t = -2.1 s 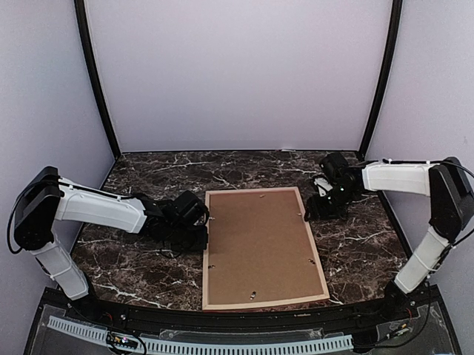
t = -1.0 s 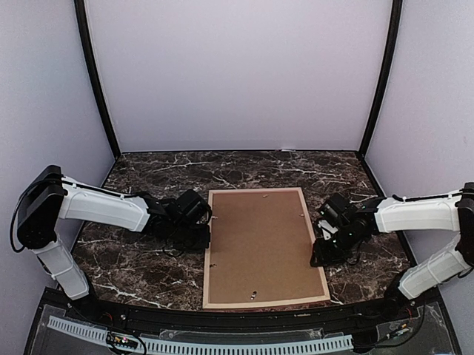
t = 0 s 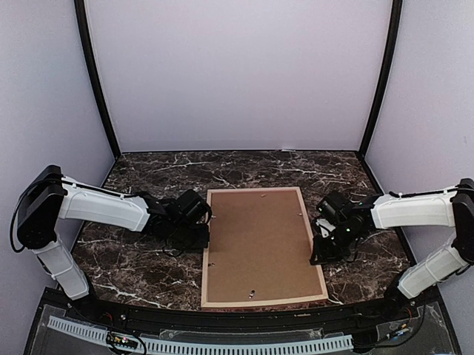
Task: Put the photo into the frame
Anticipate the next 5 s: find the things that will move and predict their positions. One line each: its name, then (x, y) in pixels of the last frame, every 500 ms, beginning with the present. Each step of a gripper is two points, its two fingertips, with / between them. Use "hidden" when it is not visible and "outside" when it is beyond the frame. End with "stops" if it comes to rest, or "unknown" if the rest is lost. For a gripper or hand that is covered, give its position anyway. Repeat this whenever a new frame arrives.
pink picture frame with cat photo: (259, 243) (258, 242) (257, 241) (250, 236) (245, 242) (244, 243) (244, 240) (246, 239) (257, 248) stops
robot's left gripper: (205, 245)/(206, 245) (204, 245)/(206, 245) (200, 243)/(212, 242) (191, 212)/(211, 213) (186, 198)/(205, 202) (190, 203)/(201, 207) (183, 208)/(188, 209) (175, 235)/(179, 235) (175, 250)/(193, 249) (180, 235)/(198, 235) (184, 234)/(196, 235)
robot's right gripper: (312, 262)/(319, 262) (310, 257)/(322, 257) (307, 246)/(314, 246) (297, 227)/(300, 227) (287, 225)/(292, 222) (295, 224)/(305, 219) (309, 219)/(328, 218) (310, 242)/(330, 246) (316, 238)/(325, 239) (317, 236)/(324, 237) (316, 235)/(323, 236)

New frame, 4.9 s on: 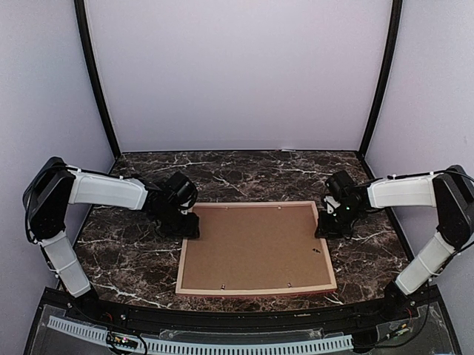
robot's left gripper: (183, 234)/(198, 235) (185, 235)/(192, 235) (183, 236)/(197, 236) (180, 241)/(189, 241) (182, 243)/(187, 243) stops
robot's right gripper: (316, 235)/(323, 236) (315, 235)/(323, 236) (315, 235)/(323, 236) (312, 233)/(327, 235) (312, 235)/(330, 237) (311, 251)/(328, 252) (313, 249)/(326, 249) (316, 248)/(325, 248) (317, 247)/(324, 248) (317, 245)/(324, 246) (316, 241)/(321, 243)

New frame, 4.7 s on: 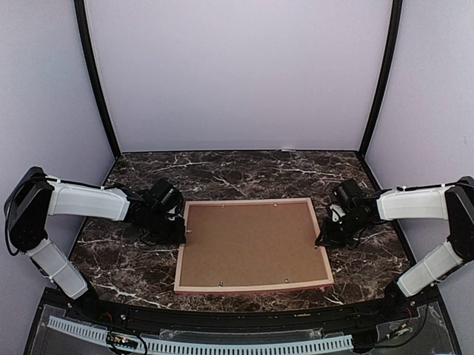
pink picture frame with cat photo: (252, 243) (251, 242) (250, 241) (250, 242) (250, 242) (250, 242) (249, 242) (248, 242) (247, 240) (246, 226) (245, 220)
robot's left gripper: (182, 242)/(185, 242) (180, 241)/(184, 241) (180, 241)/(184, 241) (181, 241)/(184, 241) (181, 241)/(185, 241) (181, 241)/(184, 241) (178, 243)/(185, 242) (174, 236)/(193, 234) (189, 220)/(209, 223) (243, 239)/(261, 261) (241, 252)/(251, 275)
robot's right gripper: (317, 243)/(323, 245) (316, 241)/(321, 242) (316, 240)/(321, 241) (312, 239)/(321, 241) (315, 240)/(321, 240) (315, 240)/(320, 241) (313, 241)/(323, 240) (315, 250)/(328, 250) (317, 251)/(321, 251) (315, 225)/(318, 225) (315, 221)/(319, 222)

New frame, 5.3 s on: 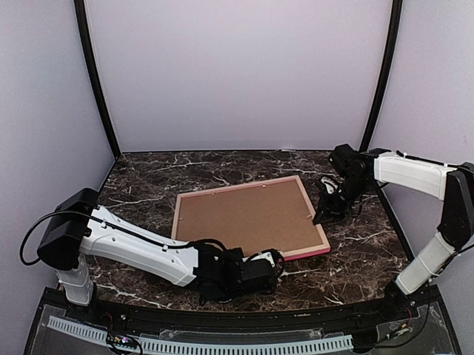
pink picture frame with cat photo: (244, 221) (240, 221) (230, 217) (232, 201) (220, 191) (213, 187) (230, 198) (253, 220) (259, 232) (258, 240) (258, 241)
robot's left gripper: (235, 252)/(242, 267) (235, 253)/(238, 262) (234, 233)/(237, 242) (237, 180)/(242, 189) (216, 147)/(222, 149) (189, 141)/(195, 140) (207, 152)/(211, 151) (231, 181)/(233, 179) (228, 202)/(232, 199) (212, 195)/(223, 191) (173, 214)/(196, 210)
robot's right gripper: (315, 222)/(318, 223) (311, 221)/(317, 222) (309, 192)/(319, 195) (321, 157)/(331, 160) (327, 155)/(337, 159) (321, 173)/(331, 177) (316, 176)/(327, 181) (312, 183)/(326, 188) (315, 186)/(329, 191) (317, 197)/(331, 200) (316, 210)/(333, 214)

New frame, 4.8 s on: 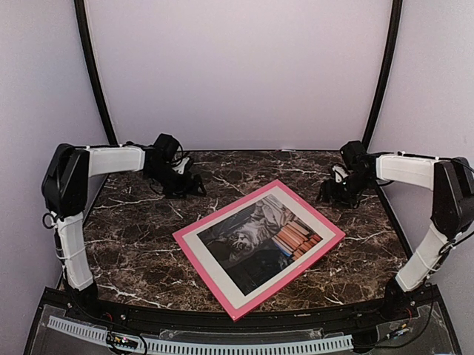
pink picture frame with cat photo: (258, 241) (258, 241) (258, 240) (254, 224) (253, 219) (253, 219) (254, 220) (256, 223) (249, 225) stops
robot's left gripper: (187, 198)/(207, 194) (167, 244)/(192, 240) (182, 257)/(201, 251) (192, 202)/(211, 195) (175, 177)/(200, 174) (171, 238)/(198, 235) (193, 249)/(219, 244) (194, 235)/(218, 225) (193, 210)/(217, 204) (163, 184)/(190, 183) (125, 171)/(153, 171)
robot's right gripper: (316, 202)/(332, 206) (316, 219)/(334, 223) (316, 229)/(334, 235) (301, 253)/(319, 257) (303, 212)/(325, 216) (293, 176)/(313, 179) (296, 194)/(315, 196) (306, 224)/(325, 226) (292, 256)/(309, 257) (311, 206)/(334, 209) (331, 169)/(358, 170)

